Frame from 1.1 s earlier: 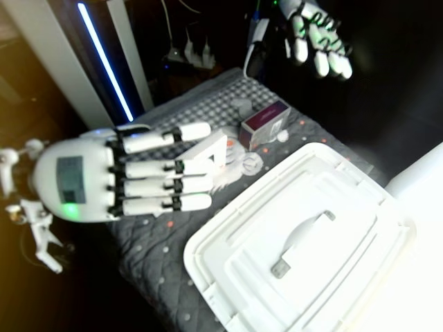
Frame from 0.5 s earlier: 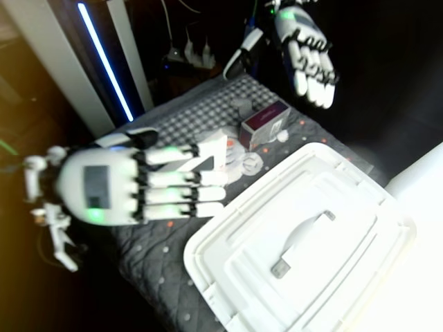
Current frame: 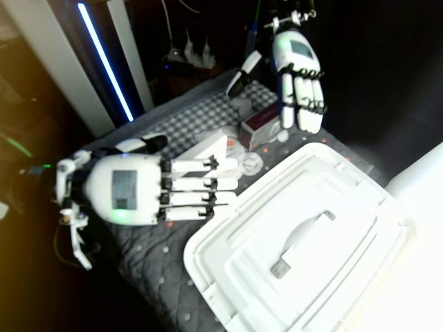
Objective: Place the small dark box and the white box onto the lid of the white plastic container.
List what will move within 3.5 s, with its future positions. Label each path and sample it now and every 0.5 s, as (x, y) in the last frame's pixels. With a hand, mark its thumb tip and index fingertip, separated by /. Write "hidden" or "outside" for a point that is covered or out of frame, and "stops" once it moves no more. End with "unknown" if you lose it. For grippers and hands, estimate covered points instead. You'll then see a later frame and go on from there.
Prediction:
small dark maroon box: (265, 125) (265, 125) (263, 124) (260, 123) (267, 122) (309, 129) (320, 182) (319, 211)
white box: (199, 163) (199, 163) (196, 160) (192, 157) (186, 152) (215, 150) (241, 210) (254, 242)
left robot hand: (167, 140)/(237, 164) (170, 148)/(236, 171) (169, 153)/(223, 176) (167, 159)/(210, 180) (159, 156)/(198, 179) (188, 157)/(225, 191) (222, 200)/(295, 225) (222, 214)/(324, 224)
right robot hand: (229, 95)/(287, 128) (230, 105)/(280, 144) (242, 106)/(272, 141) (253, 108)/(263, 138) (266, 103)/(273, 136) (301, 112)/(322, 145) (316, 139)/(384, 174) (306, 150)/(398, 179)

